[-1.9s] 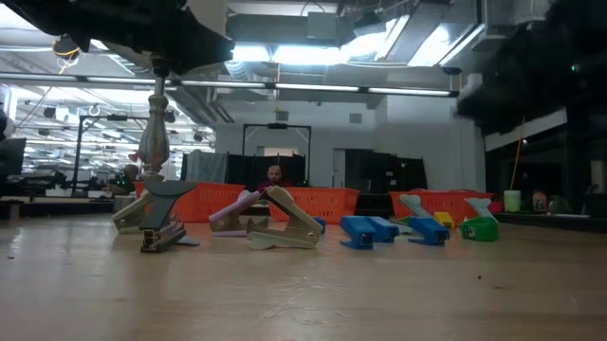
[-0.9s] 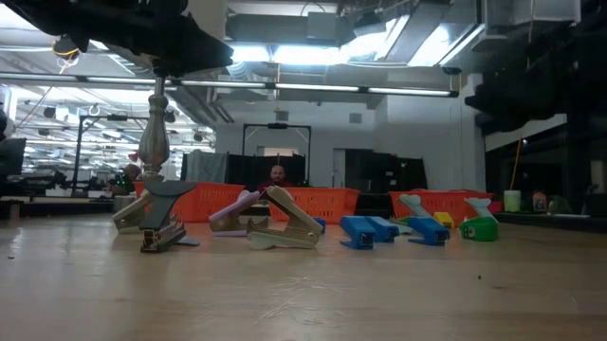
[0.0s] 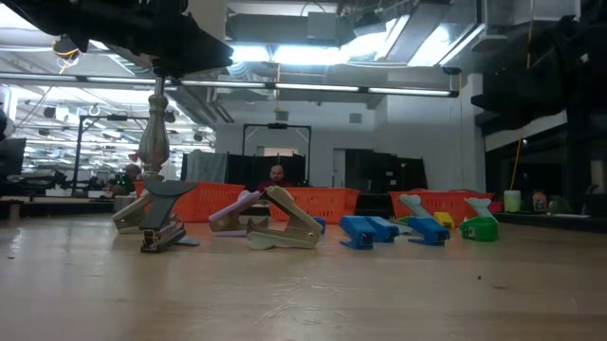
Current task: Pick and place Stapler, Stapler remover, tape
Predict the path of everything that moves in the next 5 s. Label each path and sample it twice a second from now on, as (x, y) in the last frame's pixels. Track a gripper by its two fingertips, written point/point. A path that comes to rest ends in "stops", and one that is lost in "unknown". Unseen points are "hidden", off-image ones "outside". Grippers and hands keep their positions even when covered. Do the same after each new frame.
robot's left gripper: (233, 64)/(235, 56) (234, 63)/(235, 53) (234, 62)/(234, 51) (235, 56)/(236, 43) (246, 31)/(242, 13) (269, 16)/outside (289, 105)/(291, 101) (297, 134)/(294, 135) (309, 171)/(309, 172) (305, 214)/(314, 215) (298, 222)/(308, 224)
robot's right gripper: (483, 90)/(472, 102) (488, 72)/(472, 85) (478, 87)/(466, 97) stops

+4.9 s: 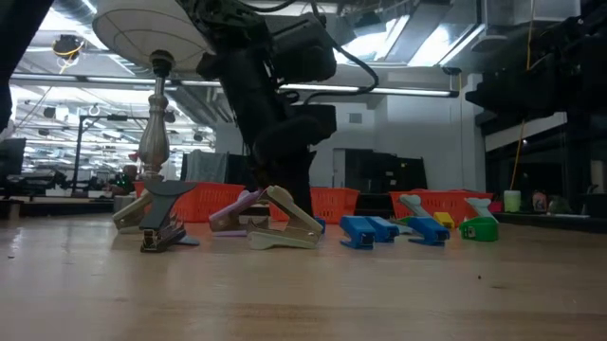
blue mini stapler: (313, 225) (313, 225) (313, 225) (310, 211) (309, 181) (307, 155) (305, 154) (304, 167) (304, 180) (304, 187) hidden
robot's left gripper: (298, 222)/(307, 224) (298, 234)/(307, 238) (298, 234)/(306, 238) (300, 222)/(302, 223) (307, 185)/(310, 185) (306, 153)/(310, 154) (302, 158)/(306, 158) (305, 177)/(310, 177) (303, 183)/(307, 183) (302, 191)/(308, 191) (305, 186)/(315, 187)

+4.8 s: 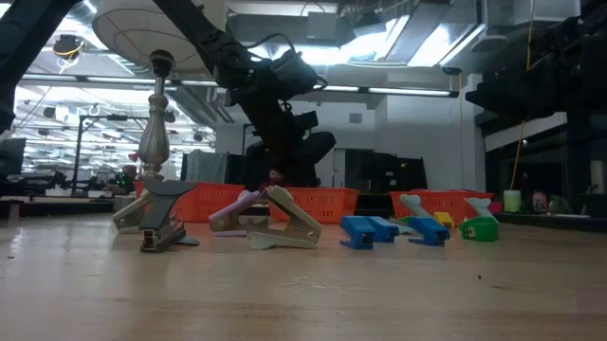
pink staple remover: (238, 214) (238, 214) (238, 214) (238, 214) (238, 214) (238, 214) (238, 214) (238, 214) (241, 214) (250, 159) (223, 130)
robot's left gripper: (306, 186)/(315, 187) (306, 181)/(318, 182) (331, 143)/(339, 144) (333, 151)/(336, 146) (257, 152)/(258, 141) (227, 186)/(227, 180) (226, 205)/(221, 204) (225, 235)/(215, 242) (226, 233)/(225, 234) (243, 166)/(243, 167) (215, 132)/(216, 133)

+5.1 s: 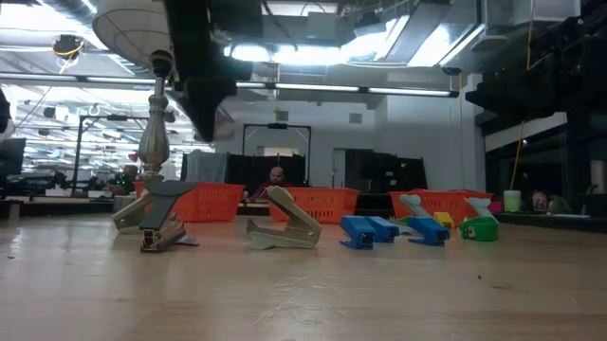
pink staple remover: (217, 124) (214, 171) hidden hidden hidden hidden hidden hidden hidden hidden hidden
blue mini stapler: (358, 232) (358, 232) (358, 232) (358, 232) (358, 232) (358, 232) (358, 232) (357, 232) (357, 232) (350, 233) (345, 191)
cream staple remover: (286, 223) (286, 223) (286, 223) (286, 223) (286, 223) (286, 223) (286, 223) (275, 222) (221, 222) (208, 222) (208, 222)
grey staple remover: (165, 217) (165, 217) (165, 217) (165, 217) (165, 217) (165, 217) (165, 217) (164, 217) (158, 216) (150, 216) (150, 216)
robot's left gripper: (206, 141)/(207, 142) (198, 189)/(199, 190) (202, 185)/(203, 188) (201, 182)/(205, 188) (215, 163)/(220, 167) (281, 139)/(275, 138) (369, 114)/(355, 119) (394, 177)/(364, 190) (364, 236)/(322, 247) (340, 245)/(327, 248) (334, 198)/(329, 199)

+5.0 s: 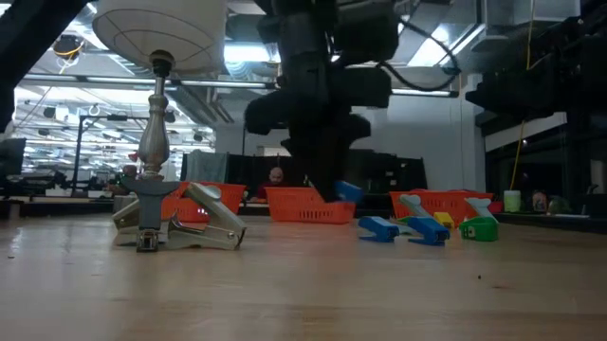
blue mini stapler: (345, 191) (341, 146) (323, 167) (321, 183) hidden hidden hidden hidden hidden hidden hidden
blue mini stapler: (379, 229) (379, 229) (379, 229) (379, 229) (379, 229) (379, 229) (379, 229) (379, 229) (379, 229) (379, 229) (364, 229)
robot's left gripper: (334, 198)/(329, 199) (334, 152)/(334, 153) (317, 171)/(320, 171) (314, 191)/(317, 192) (325, 187)/(329, 188) (335, 169)/(341, 171) (368, 155)/(365, 159) (396, 141)/(387, 145) (430, 114)/(420, 119) (397, 178)/(383, 184) (388, 223)/(372, 230)

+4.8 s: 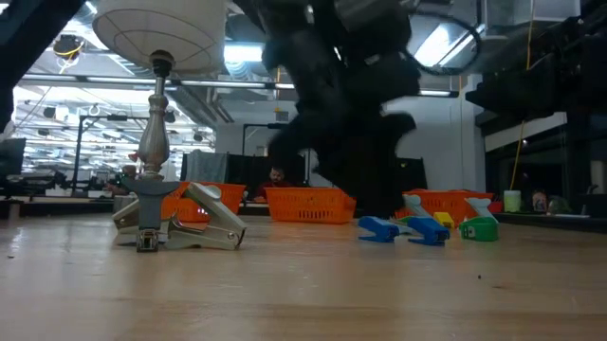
blue mini stapler: (379, 229) (342, 228) (319, 227) (316, 226) (317, 226) (322, 210) (323, 160) (317, 158) (309, 170) (304, 177) (299, 181)
robot's left gripper: (397, 210)/(382, 217) (374, 228)/(360, 233) (333, 208)/(325, 208) (317, 223)/(313, 225) (314, 240)/(312, 242) (320, 213)/(320, 215) (326, 164)/(328, 166) (311, 140)/(314, 141) (307, 165)/(310, 165) (305, 183)/(308, 183) (300, 179)/(305, 181)

